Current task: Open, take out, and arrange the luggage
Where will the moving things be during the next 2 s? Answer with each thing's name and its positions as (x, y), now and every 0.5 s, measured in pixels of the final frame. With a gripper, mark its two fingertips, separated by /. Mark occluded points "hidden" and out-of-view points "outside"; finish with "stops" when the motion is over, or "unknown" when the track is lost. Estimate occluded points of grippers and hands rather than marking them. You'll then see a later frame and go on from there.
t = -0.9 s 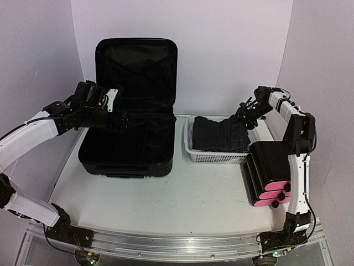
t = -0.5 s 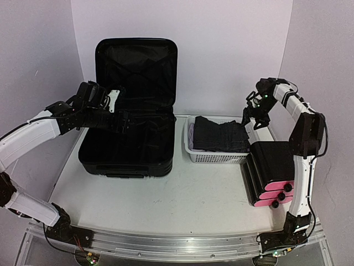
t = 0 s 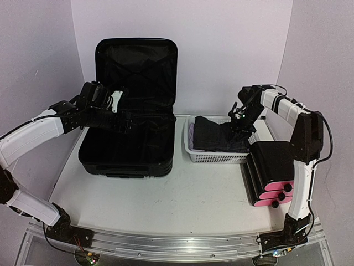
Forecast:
robot's left gripper: (124, 122)/(138, 125) (118, 117)/(134, 120) (87, 103)/(108, 102) (47, 92)/(68, 87) (7, 70)/(28, 65)
robot's right gripper: (230, 140)/(236, 141) (231, 145)/(239, 146) (257, 117)/(276, 117) (294, 116)/(316, 119) (322, 106)/(343, 112)

